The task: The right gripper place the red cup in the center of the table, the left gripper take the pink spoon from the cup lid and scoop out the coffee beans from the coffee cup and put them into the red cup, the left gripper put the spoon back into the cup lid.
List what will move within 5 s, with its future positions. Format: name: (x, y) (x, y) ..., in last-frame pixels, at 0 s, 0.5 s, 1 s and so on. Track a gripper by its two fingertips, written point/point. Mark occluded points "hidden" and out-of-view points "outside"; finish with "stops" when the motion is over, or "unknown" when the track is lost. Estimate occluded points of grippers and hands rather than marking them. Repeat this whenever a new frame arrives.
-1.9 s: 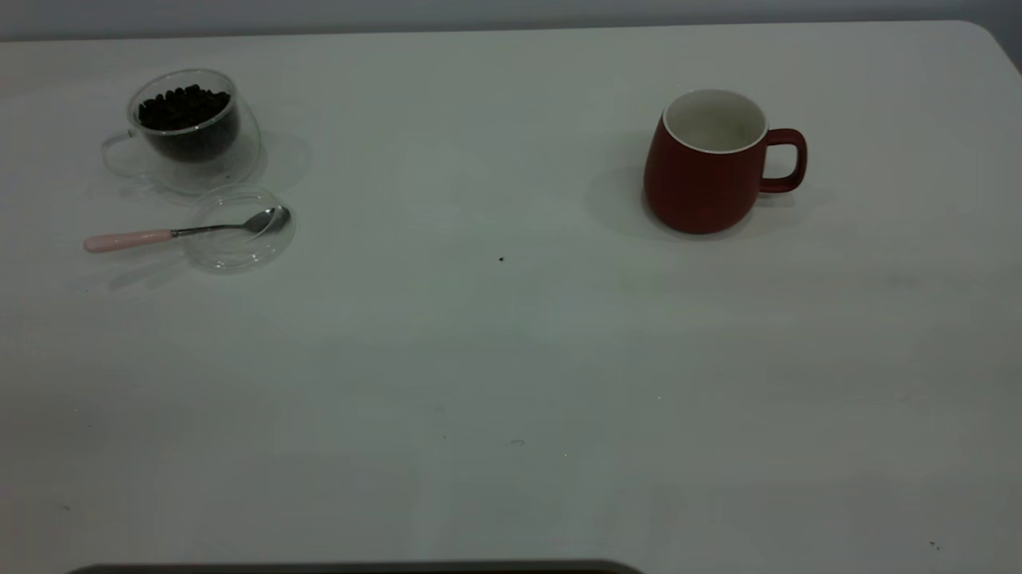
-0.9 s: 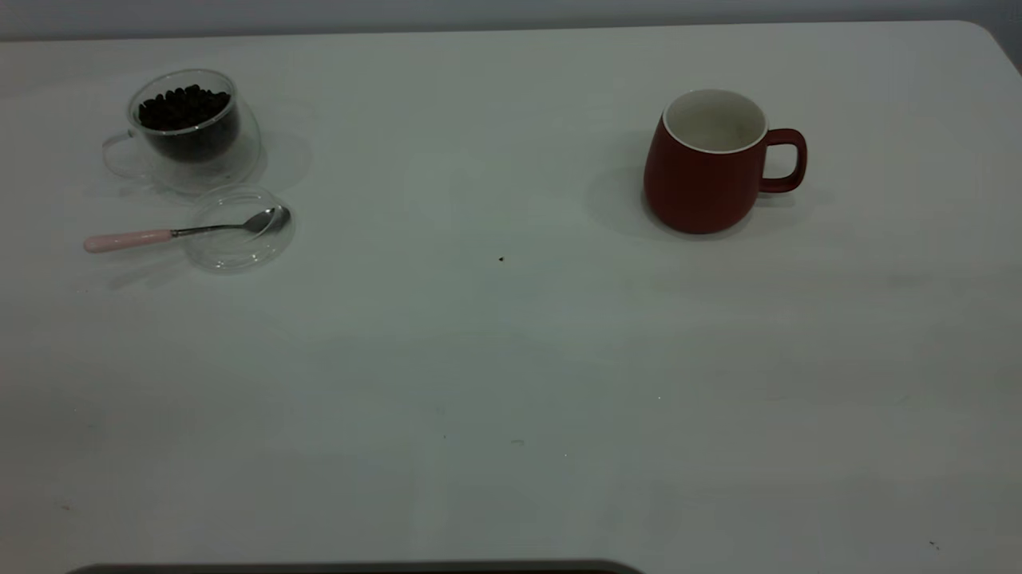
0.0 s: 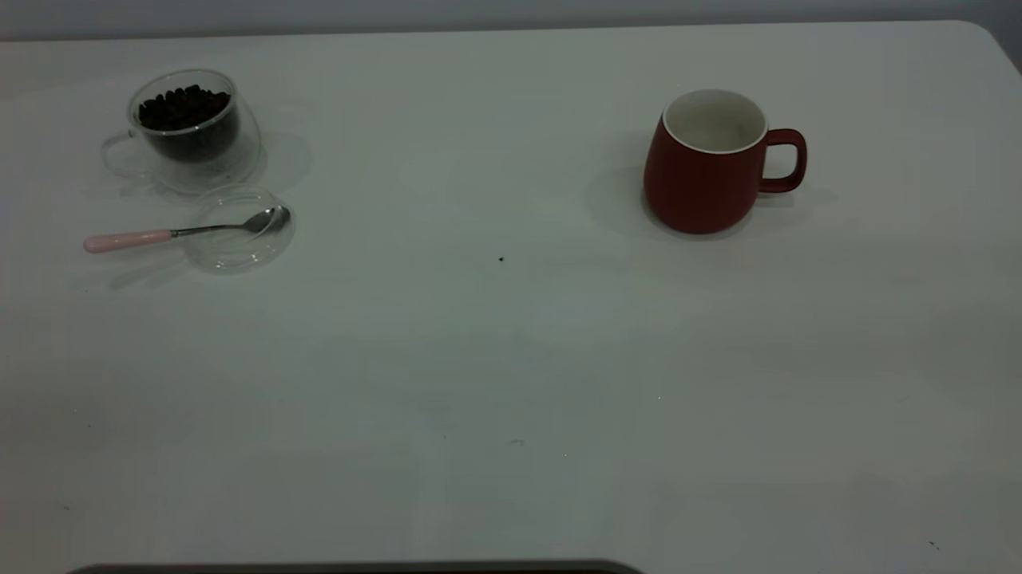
red cup: (714, 161) (714, 161) (714, 161) (714, 161) (710, 161) (618, 174) (519, 185) (496, 183) (487, 182) stops
robot's right gripper: outside outside outside (897, 119)/(918, 63) (801, 171)/(802, 114) (694, 196)/(690, 139) (520, 192)/(541, 134) (487, 1)/outside outside outside outside

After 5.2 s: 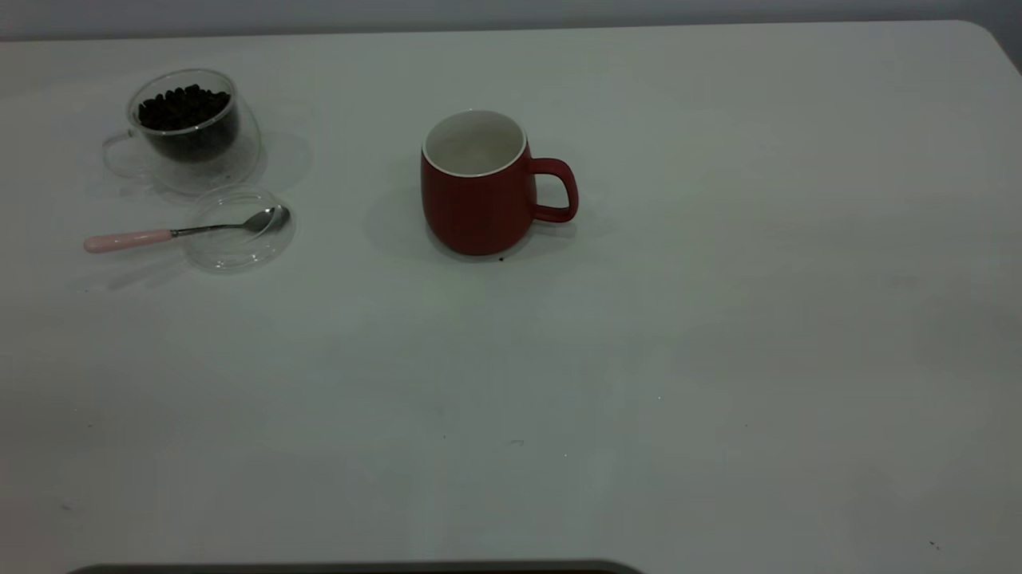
robot's left gripper: outside outside outside outside outside outside outside outside outside outside outside/(6, 217)

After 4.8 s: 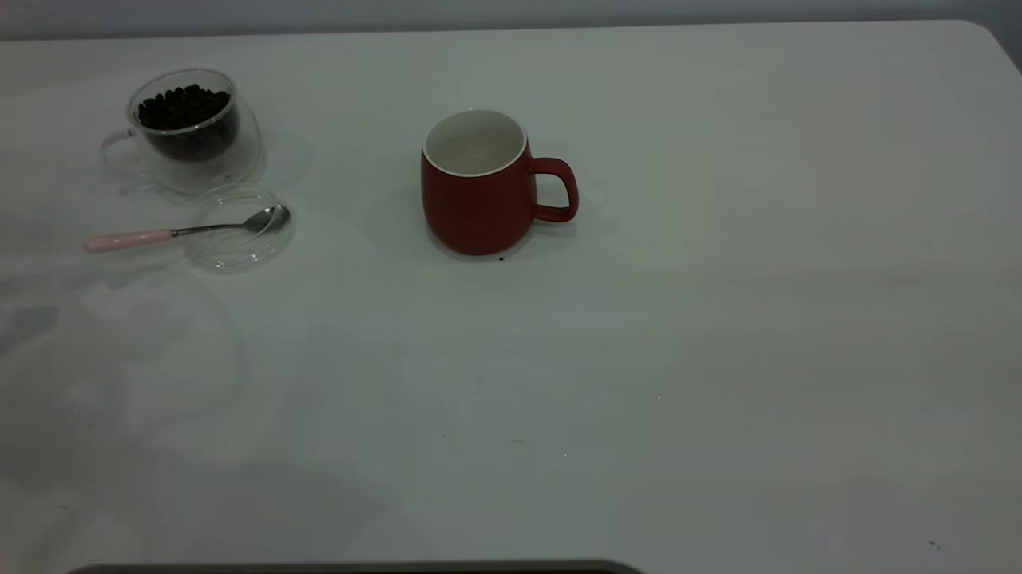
pink-handled spoon: (188, 231) (188, 231) (188, 230) (195, 220) (195, 215) (128, 141) (67, 73) (64, 84) (89, 119) (96, 121) (97, 121)
robot's left gripper: outside (46, 285)/(65, 227) (122, 251)/(138, 195) (135, 230)/(144, 187) (135, 223)/(138, 213) (41, 191)/(42, 180) outside outside (24, 130)/(26, 121) stops

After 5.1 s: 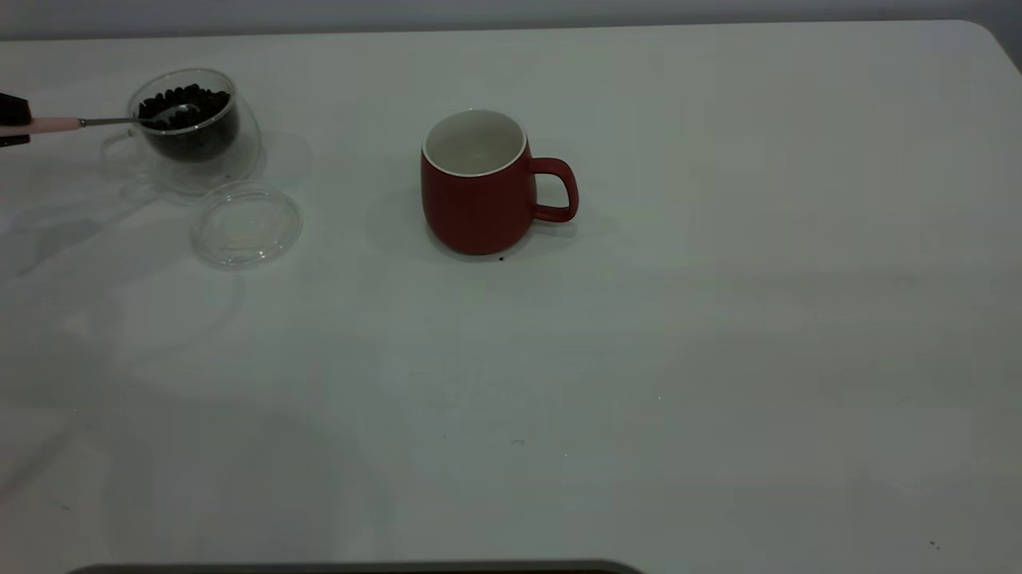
pink-handled spoon: (97, 121) (99, 97) (180, 93) (261, 89) (332, 91) (371, 111) (389, 117) (303, 77) (122, 108) (117, 197) (164, 213)
robot's left gripper: (28, 129)/(29, 116) (26, 106)/(26, 92) (28, 92)/(26, 77) (143, 90)/(142, 77) (288, 91)/(289, 78) (333, 105)/(335, 97) (334, 111)/(337, 110) (230, 15)/(232, 9) (20, 127)/(20, 116) (41, 217)/(42, 207) (101, 247)/(103, 237)

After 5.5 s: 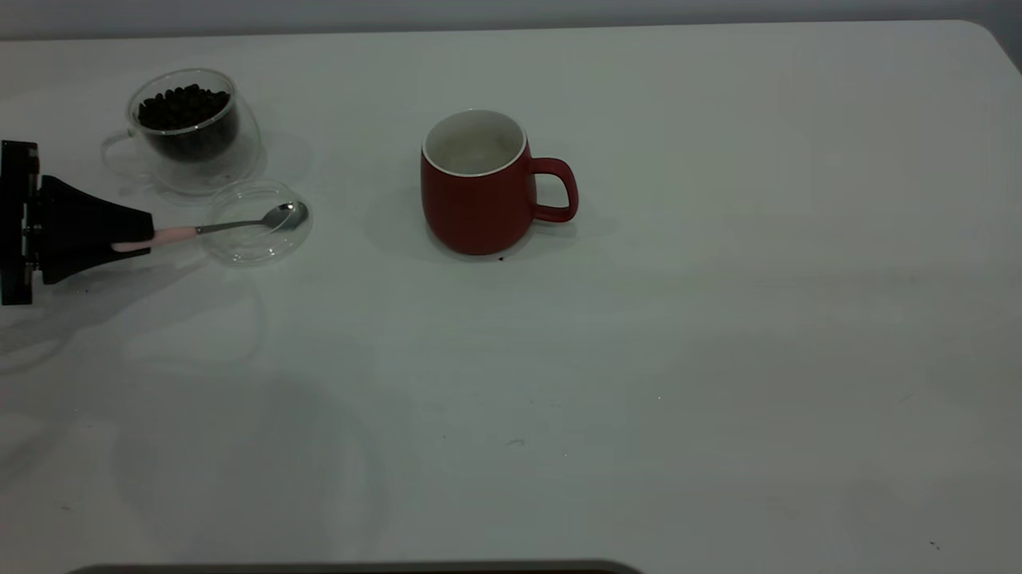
robot's left gripper: (152, 245)/(154, 235) (148, 258)/(157, 225) (74, 206)/(90, 170) outside outside outside stops

